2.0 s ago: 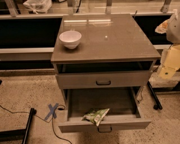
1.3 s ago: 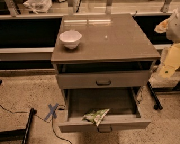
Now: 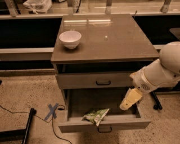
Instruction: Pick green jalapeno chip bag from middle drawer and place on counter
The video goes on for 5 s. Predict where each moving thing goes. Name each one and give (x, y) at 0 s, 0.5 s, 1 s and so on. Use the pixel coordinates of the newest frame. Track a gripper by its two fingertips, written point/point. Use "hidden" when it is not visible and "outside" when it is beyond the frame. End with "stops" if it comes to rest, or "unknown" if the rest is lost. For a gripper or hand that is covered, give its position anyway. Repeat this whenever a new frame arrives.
robot gripper with yellow fingers: (122, 109)/(123, 103) (120, 111)/(120, 106) (119, 114)/(118, 110) (117, 117)/(116, 113) (114, 115)/(113, 111) (107, 115)/(107, 111) (102, 115)/(102, 112) (101, 116)/(100, 113) (100, 114)/(100, 113) (100, 112)/(100, 110) (102, 107)/(102, 106)

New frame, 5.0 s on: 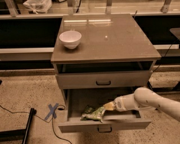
green jalapeno chip bag: (94, 114) (94, 114) (94, 114) (93, 114) (93, 114) (93, 114) (94, 111) (100, 108) (107, 99) (111, 92) (113, 84)
robot gripper with yellow fingers: (102, 107)/(102, 106) (104, 108)/(104, 106) (103, 111)/(102, 108) (98, 110)/(99, 110) (94, 111)/(96, 112) (94, 113)/(94, 112) (96, 111)/(96, 109) (101, 106)/(101, 105) (108, 98)/(109, 97) (113, 90)/(113, 88) (117, 82)/(118, 80)

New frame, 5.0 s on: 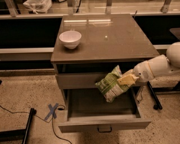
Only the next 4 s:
green jalapeno chip bag: (113, 84) (115, 73) (116, 62) (116, 51) (116, 41) (116, 36) (114, 36) (114, 37) (116, 42)
robot gripper with yellow fingers: (117, 82)/(118, 80) (118, 69)/(118, 67) (119, 57)/(119, 55) (118, 44)/(118, 42) (118, 34)/(117, 33) (118, 30)/(118, 28) (116, 29)/(116, 28) (114, 31)/(114, 28) (111, 35)/(112, 30)

